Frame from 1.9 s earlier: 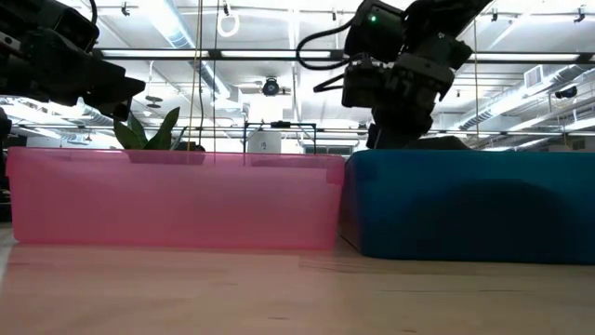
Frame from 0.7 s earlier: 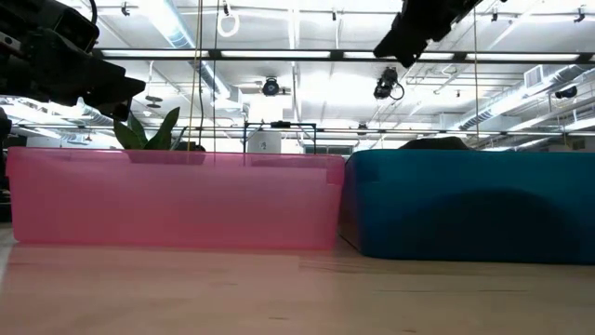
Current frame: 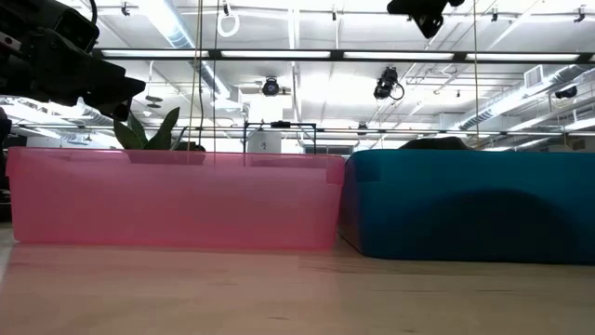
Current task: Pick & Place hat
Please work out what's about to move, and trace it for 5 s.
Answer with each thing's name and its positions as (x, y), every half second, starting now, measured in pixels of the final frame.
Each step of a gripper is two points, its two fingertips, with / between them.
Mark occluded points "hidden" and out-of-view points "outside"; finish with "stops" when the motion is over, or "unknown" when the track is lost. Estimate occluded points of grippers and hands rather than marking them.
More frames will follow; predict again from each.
robot's left gripper: (143, 85)/(124, 74) (143, 85)/(124, 74) (143, 85)/(124, 74) (143, 85)/(124, 74) (135, 79)/(111, 67) (140, 81)/(118, 72) (140, 81)/(118, 72) (145, 85)/(127, 73) (148, 66)/(130, 52) (142, 40)/(121, 25) outside
robot's right gripper: (389, 7)/(389, 8) outside outside outside outside outside (492, 16)/(491, 17) (482, 62)/(481, 63) (472, 79)/(471, 79) (472, 73)/(471, 73) (472, 73)/(471, 73)

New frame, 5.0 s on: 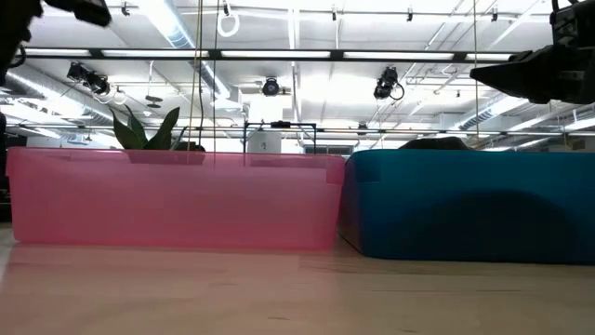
tan cap: hidden hidden hidden hidden hidden hidden (6, 142) (69, 122) (133, 102) (182, 97) (178, 141)
robot's left gripper: outside outside outside outside outside outside outside outside (167, 10)/(167, 10) (219, 64)/(219, 64) (229, 127)/(229, 127)

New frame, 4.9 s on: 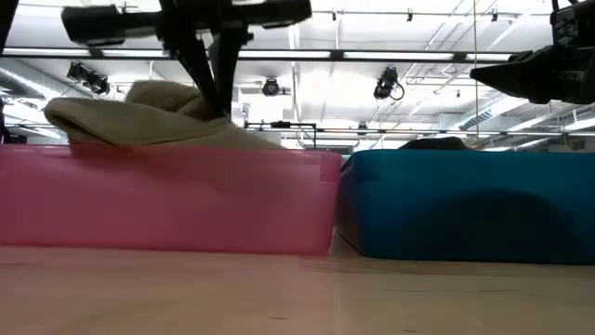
tan cap: (172, 137) (201, 158) (197, 188) (197, 190) (197, 190) (191, 208) stops
robot's left gripper: (226, 122)/(226, 122) (254, 133)/(254, 133) (254, 142)/(245, 143) (231, 130)/(202, 135) (204, 139)/(169, 137) (194, 185)/(157, 187) (225, 113)/(199, 114) (278, 84)/(280, 82) (323, 116)/(334, 112) (295, 159)/(306, 158) (297, 194)/(308, 194)

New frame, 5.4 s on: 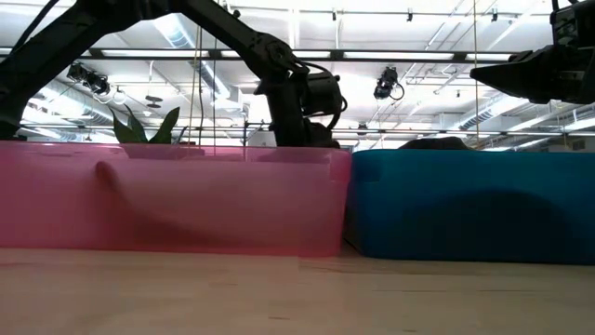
tan cap: (191, 208) (191, 208) (191, 208) (191, 208) (191, 208) (191, 208) (191, 208) (191, 208) (198, 214) (206, 220) (206, 220)
tan cap: hidden (342, 163) (336, 125) (325, 93) (305, 79) (283, 64) (244, 78) (185, 143) (192, 173) (205, 185) (205, 185)
teal plastic bin: (476, 206) (476, 206) (476, 206) (476, 206) (476, 206) (476, 206) (476, 206) (476, 206) (482, 206) (488, 206) (488, 206)
robot's left gripper: (304, 201)/(308, 201) (320, 184)/(320, 184) (351, 94)/(352, 94) (325, 75)/(325, 75) (300, 58)/(300, 58) (293, 33)/(293, 33) (263, 41)/(263, 41) (213, 115)/(213, 115) (222, 194)/(222, 194) (235, 172)/(244, 172) (232, 145)/(258, 142)

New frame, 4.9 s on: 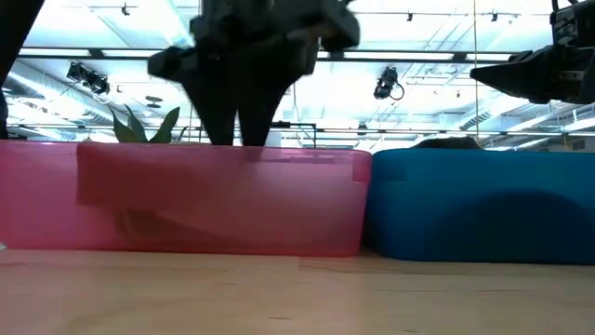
robot's left gripper: (225, 162)/(250, 160) (243, 101)/(260, 103) (195, 158)/(208, 164) (180, 204)/(193, 212) (208, 170)/(222, 175) (253, 112)/(266, 114) (300, 119)/(312, 120) (293, 143)/(310, 146) (298, 164)/(315, 169) (309, 186)/(325, 192) (297, 198)/(311, 207)

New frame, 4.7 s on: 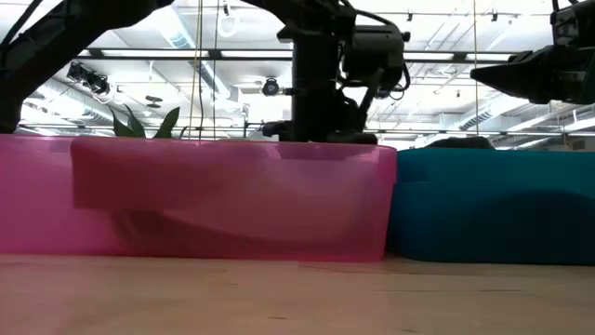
black cap: hidden hidden hidden hidden (292, 119) (297, 102) (303, 86) (304, 84) (302, 86) (312, 81) (317, 72)
robot's left gripper: (304, 192)/(320, 200) (301, 204)/(308, 207) (302, 187)/(302, 187) (300, 111)/(300, 111) (296, 58)/(296, 58) (312, 17)/(312, 17) (312, 15)/(312, 15) (312, 14)/(312, 13) (311, 20)/(311, 20) (311, 21)/(311, 20) outside
robot's right gripper: (472, 74)/(471, 74) (472, 74)/(471, 74) (472, 75)/(471, 74) (472, 75)/(471, 74) (472, 75)/(471, 74) (472, 74)/(471, 74) (495, 12)/(494, 12) outside outside (402, 19)/(392, 8) (350, 89)/(342, 56)

